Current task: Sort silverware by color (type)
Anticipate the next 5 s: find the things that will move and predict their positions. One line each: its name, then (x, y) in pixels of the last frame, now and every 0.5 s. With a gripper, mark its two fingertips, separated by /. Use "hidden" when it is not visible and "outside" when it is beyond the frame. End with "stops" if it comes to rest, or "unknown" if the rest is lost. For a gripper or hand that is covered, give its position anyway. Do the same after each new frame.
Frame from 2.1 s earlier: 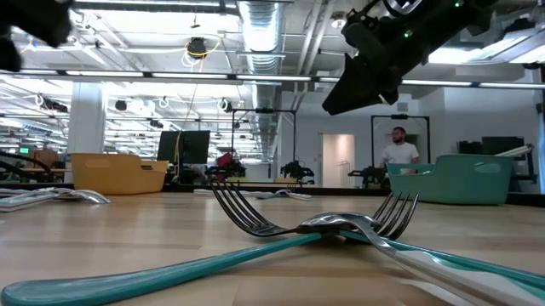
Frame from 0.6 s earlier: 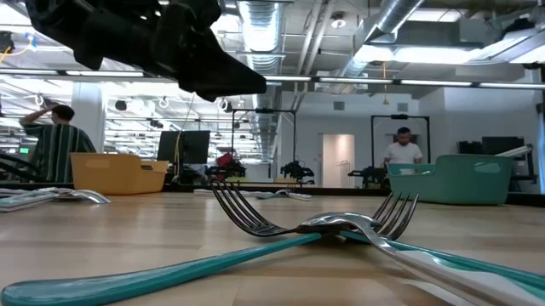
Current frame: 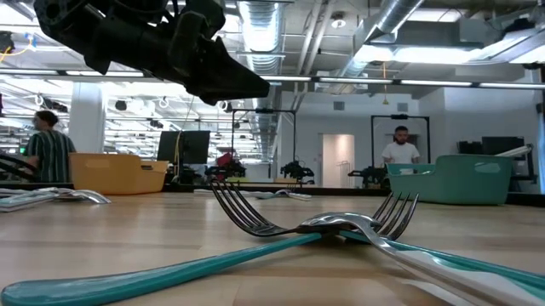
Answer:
spoon with white and teal handle: hidden (504, 153) (389, 132) (313, 106) (290, 83) (280, 61) (275, 55) (275, 57) (275, 58) (275, 54) (295, 56)
robot's left gripper: (267, 92)/(268, 87) (263, 96)/(264, 91) (246, 67)/(248, 60) (272, 67)/(273, 59) (279, 60)/(281, 52) (278, 60)/(281, 53) (280, 52)/(281, 50) (279, 57)/(279, 57) (279, 55)/(280, 55) (281, 39)/(281, 38) (282, 52)/(283, 50)
robot's right gripper: outside (483, 155)/(484, 155) (339, 103)/(339, 104) (293, 79)/(293, 80) (287, 67)/(287, 68) (279, 34)/(279, 36) (272, 27)/(272, 29) (277, 43)/(278, 51) (280, 32)/(279, 50) (273, 15)/(272, 28) (276, 40)/(276, 41)

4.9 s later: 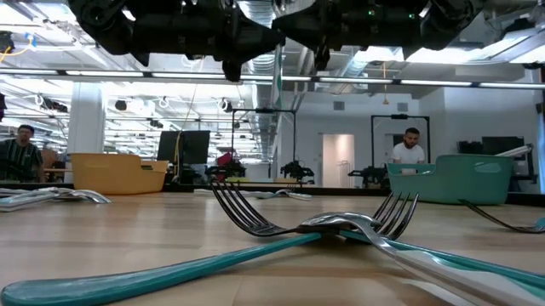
spoon with white and teal handle: (278, 48) (366, 85) (434, 129) (463, 149) (482, 162) (485, 165) stops
fork with teal handle: (542, 224) (542, 224) (542, 224) (542, 224) (542, 224) (542, 224) hidden (346, 119) (316, 78) (284, 35) (254, 41)
robot's left gripper: (283, 41)/(283, 40) (263, 107)/(267, 103) (259, 113)/(264, 110) (253, 121)/(257, 118) (253, 104)/(257, 102) (254, 104)/(258, 101) (254, 103)/(258, 100) (266, 104)/(271, 101) (284, 82)/(285, 77) (293, 52)/(294, 48) (275, 72)/(275, 72)
robot's right gripper: (272, 26)/(272, 27) (353, 81)/(354, 81) (427, 130)/(428, 130) (423, 138)/(433, 135) (454, 117)/(452, 122) (543, 175)/(518, 170) outside (367, 142)/(367, 141) (287, 61)/(287, 61) (277, 28)/(277, 28) (277, 28)/(279, 36)

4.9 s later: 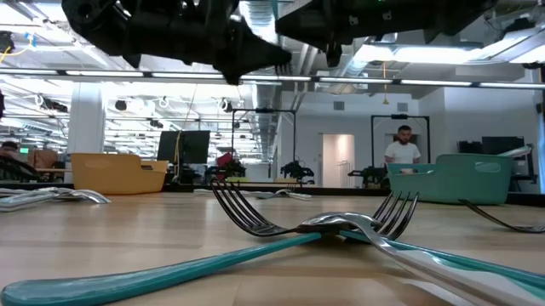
fork with teal handle: (278, 23) (162, 112) (127, 148) hidden hidden hidden hidden hidden hidden hidden hidden
robot's left gripper: (289, 58)/(289, 58) (168, 118)/(168, 118) (131, 149)/(131, 149) (121, 154)/(128, 156) (164, 138)/(171, 139) (211, 91)/(217, 89) (243, 109)/(249, 106) (239, 53)/(243, 48) (229, 55)/(232, 51) (233, 50)/(237, 45) (232, 49)/(236, 43)
robot's right gripper: (275, 25)/(276, 30) (286, 65)/(292, 74) (284, 82)/(291, 91) (286, 90)/(294, 98) (290, 101)/(297, 108) (287, 96)/(293, 105) (292, 104)/(297, 112) (331, 132)/(336, 138) (498, 179)/(489, 181) outside outside

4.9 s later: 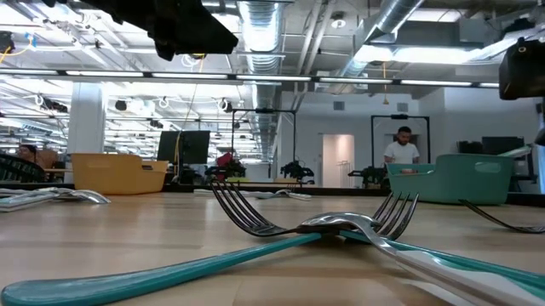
fork with teal handle: (538, 228) (538, 228) (538, 228) (496, 206) (367, 148) (273, 120) (265, 153) (281, 206) (280, 201) (279, 196) (278, 191)
robot's left gripper: (232, 49)/(236, 43) (231, 55)/(237, 49) (231, 61)/(237, 56) (232, 62)/(236, 58) (233, 75)/(235, 74) (249, 72)/(253, 68) (241, 85)/(244, 83) (222, 104)/(224, 103) (223, 99)/(225, 98) (221, 99)/(223, 98) (221, 100)/(227, 95)
robot's right gripper: outside outside outside (531, 226)/(529, 226) (309, 126)/(310, 126) (262, 109)/(262, 109) (250, 95)/(251, 95) (252, 143)/(254, 142) (305, 200)/(294, 199) (314, 230)/(309, 227) (287, 191)/(287, 191)

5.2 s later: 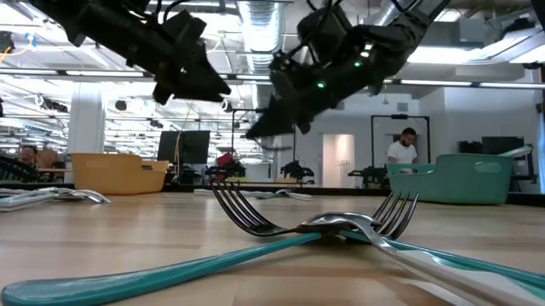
fork with teal handle: (243, 134) (230, 90) (232, 87) (226, 122) (220, 156) (215, 191) (228, 202) (228, 202) (228, 202) (231, 183) (232, 155)
robot's left gripper: (222, 99)/(229, 93) (217, 97)/(226, 91) (225, 92)/(230, 87) (221, 89)/(232, 80) (228, 80)/(236, 72) (231, 79)/(237, 71) (226, 90)/(233, 84) (225, 91)/(232, 83) (223, 90)/(229, 82) (221, 93)/(227, 85) (205, 101)/(214, 94)
robot's right gripper: (248, 136)/(248, 136) (231, 89)/(231, 89) (236, 89)/(236, 89) (238, 85)/(238, 85) (238, 82)/(238, 82) (236, 83)/(237, 83) (237, 102)/(239, 103) (250, 151)/(252, 153) (249, 205)/(252, 204) (253, 218)/(253, 217) (252, 140)/(252, 140)

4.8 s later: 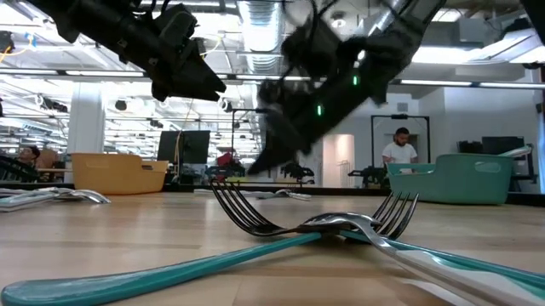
fork with teal handle: (233, 171) (231, 131) (229, 91) (208, 83) (174, 97) (140, 112) (123, 124) hidden hidden hidden hidden
robot's left gripper: (219, 97)/(225, 90) (185, 90)/(195, 82) (207, 61)/(215, 52) (205, 60)/(210, 56) (190, 68)/(190, 68) (152, 86)/(152, 86) (123, 110)/(131, 113) (158, 123)/(172, 121) (175, 112)/(187, 109) (173, 121)/(185, 115) (174, 117)/(186, 111)
robot's right gripper: (247, 175)/(247, 175) (253, 107)/(253, 107) (240, 84)/(240, 84) (236, 78)/(236, 78) (238, 89)/(241, 89) (240, 102)/(244, 102) (238, 113)/(242, 113) (251, 137)/(255, 139) (262, 154)/(266, 156) (270, 160)/(276, 161) (280, 175)/(290, 176)

